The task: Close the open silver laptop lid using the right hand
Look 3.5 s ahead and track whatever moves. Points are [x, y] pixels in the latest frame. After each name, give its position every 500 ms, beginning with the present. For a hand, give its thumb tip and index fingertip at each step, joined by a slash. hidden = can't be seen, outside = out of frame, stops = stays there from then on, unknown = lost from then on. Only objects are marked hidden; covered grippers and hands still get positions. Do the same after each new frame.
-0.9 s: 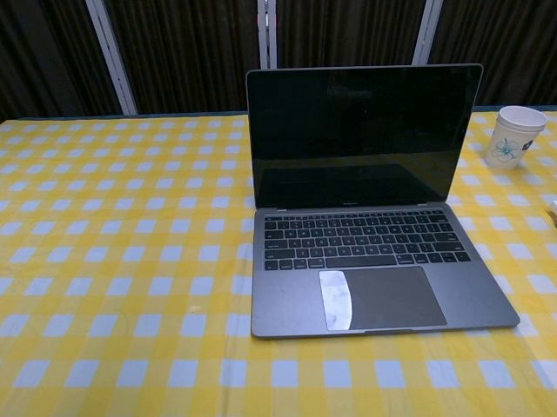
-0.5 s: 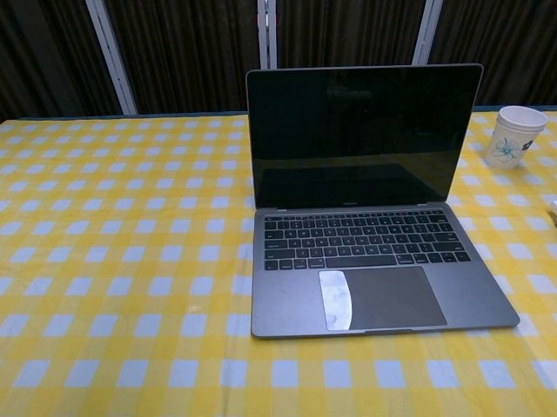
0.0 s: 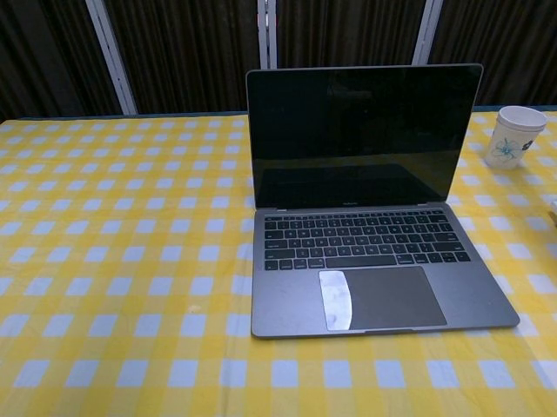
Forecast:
silver laptop: [370, 203] [370, 203] [369, 205] [367, 212] [369, 235] [373, 272] stops
right robot hand: outside [498, 48]/[440, 28] [420, 83]/[360, 70] [410, 89]/[351, 76] [420, 126]/[341, 123] [450, 198]/[352, 189] [483, 271]/[384, 255] [501, 298]/[398, 277]

